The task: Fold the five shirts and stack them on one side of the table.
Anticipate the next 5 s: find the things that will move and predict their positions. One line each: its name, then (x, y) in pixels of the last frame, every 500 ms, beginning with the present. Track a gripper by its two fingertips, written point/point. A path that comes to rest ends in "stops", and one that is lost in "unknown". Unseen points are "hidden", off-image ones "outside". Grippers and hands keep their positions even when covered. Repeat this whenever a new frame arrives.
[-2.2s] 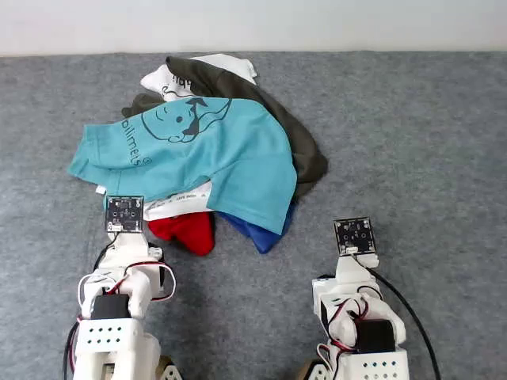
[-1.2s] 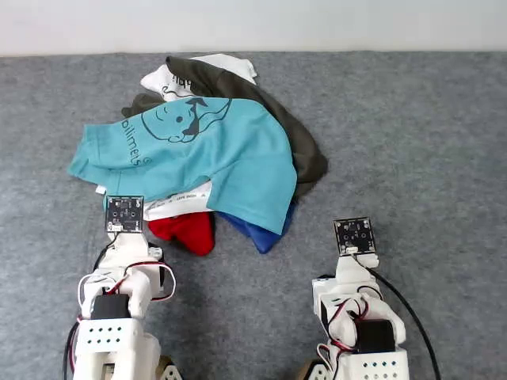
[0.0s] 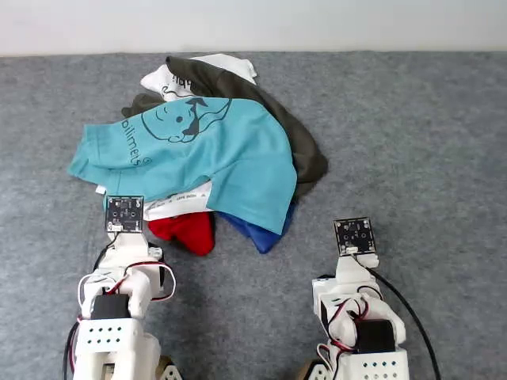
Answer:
teal shirt: (194, 158) (194, 158) (194, 158) (194, 158) (194, 158) (193, 159) (186, 156) (149, 131) hidden hidden hidden
dark olive shirt: (242, 131) (242, 131) (242, 131) (242, 131) (242, 131) (242, 131) (241, 131) (212, 128) (130, 158) (49, 188) (20, 200)
white shirt: (194, 131) (194, 131) (194, 131) (194, 131) (194, 131) (194, 131) (193, 127) (189, 103) (121, 139) (53, 175) (25, 192)
royal blue shirt: (246, 194) (246, 194) (246, 194) (246, 194) (246, 194) (246, 194) (242, 192) (223, 185) (146, 214) (69, 243) (38, 255)
red shirt: (186, 206) (186, 206) (186, 206) (186, 206) (186, 206) (186, 206) (185, 204) (170, 196) hidden hidden hidden
left gripper: (138, 257)/(144, 257) (141, 256)/(147, 256) (119, 210)/(127, 210) (158, 173)/(165, 175) (183, 170)/(197, 177) (189, 182)/(234, 209) (200, 180)/(211, 188) (143, 133)/(151, 137) outside outside outside

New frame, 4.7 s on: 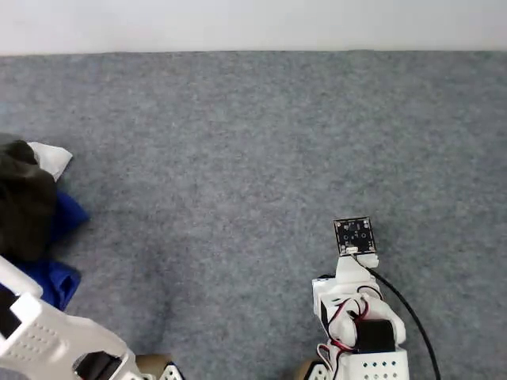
teal shirt: hidden hidden (17, 207) (14, 204) (12, 202) (9, 192) (44, 142) (116, 100) (262, 117) (264, 176) (255, 180)
dark olive shirt: (16, 199) (22, 201) (28, 202) (29, 202) (29, 202) (32, 202) (42, 198) (52, 195) stops
white shirt: (25, 190) (25, 194) (25, 196) (25, 197) (25, 197) (25, 199) (25, 206) (25, 212) stops
royal blue shirt: (38, 255) (38, 256) (38, 256) (38, 256) (38, 256) (38, 257) (38, 268) (38, 277) stops
left gripper: outside outside (0, 226)/(16, 226) outside outside outside outside (79, 45)/(88, 45) (218, 70)/(227, 73) (199, 147)/(207, 150) (140, 169)/(147, 170)

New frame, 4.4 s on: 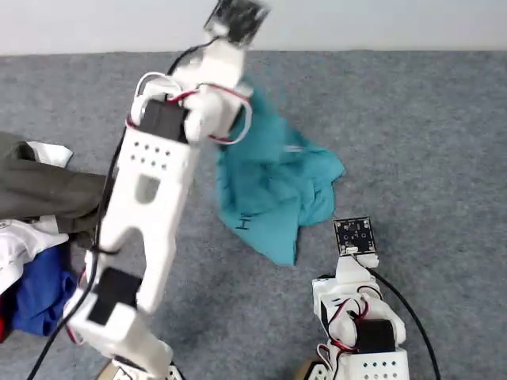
teal shirt: (265, 176) (257, 179) (249, 183) stops
left gripper: (211, 142)/(219, 146) (152, 165)/(159, 166) (93, 187)/(99, 187) (74, 207)/(80, 206) (65, 226)/(72, 225) (72, 247)/(79, 247) (57, 262)/(63, 262) (55, 263)/(62, 263) (57, 264)/(64, 264) (62, 268)/(68, 268) (62, 268)/(68, 268)
right gripper: (339, 283)/(345, 283) (339, 283)/(345, 283) (339, 283)/(345, 283) (340, 275)/(346, 274) (341, 264)/(348, 264) (335, 234)/(342, 233) (285, 221)/(291, 217) (238, 193)/(249, 184) (219, 192)/(238, 176) (212, 201)/(230, 184) (214, 198)/(221, 191)

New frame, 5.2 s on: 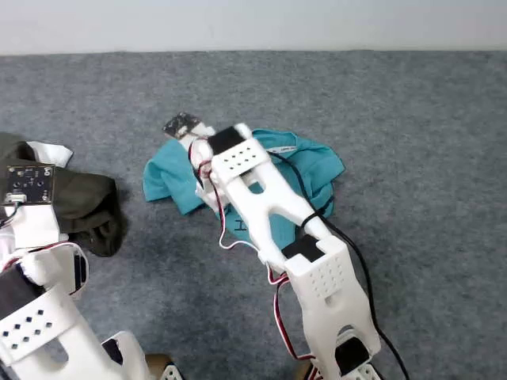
teal shirt: (247, 184) (250, 183) (265, 198) (267, 199) (269, 199) (271, 199) (273, 194) (269, 188) (224, 199) (179, 210) (182, 222)
left gripper: (62, 268)/(68, 268) (62, 263)/(68, 263) (111, 244)/(118, 245) (165, 248)/(180, 258) (219, 252)/(242, 271) (224, 242)/(243, 256) (234, 230)/(240, 235) (224, 200)/(230, 204) (189, 199)/(194, 202) (153, 198)/(159, 201) (156, 216)/(169, 223)
right gripper: (215, 195)/(220, 190) (223, 173)/(228, 168) (290, 187)/(295, 182) (297, 188)/(303, 184) (305, 190)/(311, 185) (305, 190)/(311, 185) (309, 190)/(314, 185) (337, 187)/(343, 182) (379, 189)/(384, 185) (420, 191)/(426, 188) (413, 197)/(419, 193)

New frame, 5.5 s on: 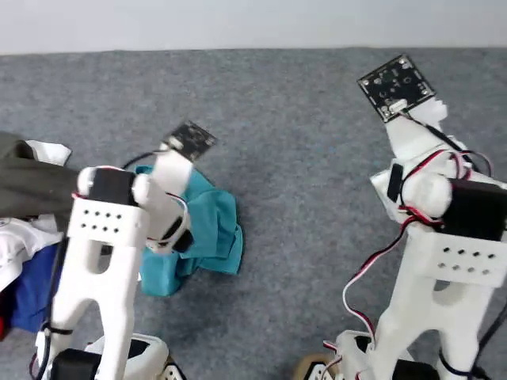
teal shirt: (184, 228) (183, 227) (182, 226) (183, 227) (157, 228) (117, 230) (105, 237) stops
left gripper: (162, 236)/(185, 252) (165, 243)/(188, 260) (166, 243)/(181, 254) (164, 229)/(172, 235) (97, 223)/(104, 225) (8, 234)/(13, 232) (0, 268)/(0, 265) (0, 269)/(0, 266) (0, 269)/(0, 266) (0, 268)/(1, 264) (0, 266)/(3, 261)
right gripper: (388, 199)/(394, 196) (388, 199)/(394, 196) (388, 199)/(394, 196) (388, 199)/(394, 196) (359, 206)/(365, 201) (301, 217)/(306, 212) (211, 236)/(217, 226) (165, 261)/(176, 242) (148, 267)/(157, 251) (162, 247)/(170, 234) (170, 236)/(180, 219)

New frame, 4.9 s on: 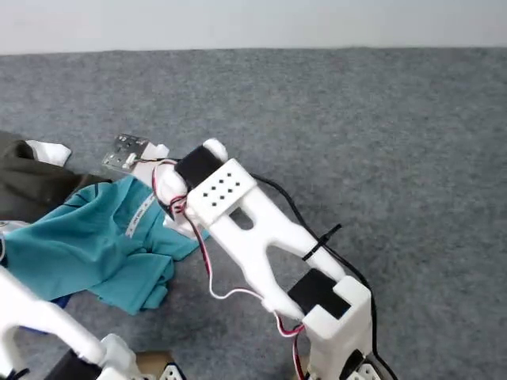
teal shirt: (105, 237) (104, 238) (103, 239) (161, 221) (219, 203) (262, 191) (246, 205) (237, 214) (240, 215) (243, 216) (244, 217)
left gripper: (0, 266)/(3, 261) outside outside outside outside (76, 210)/(83, 210) (69, 208)/(76, 208) (85, 212)/(95, 215) (135, 225)/(153, 234) (186, 237)/(211, 252) (208, 243)/(235, 262)
right gripper: (182, 225)/(191, 210) (144, 263)/(154, 246) (138, 271)/(142, 264) (207, 218)/(211, 212) (276, 165)/(281, 160) (328, 128)/(334, 124) (314, 154)/(320, 155) (321, 167)/(329, 170) (362, 160)/(370, 160) (403, 153)/(411, 150) (421, 150)/(428, 146)

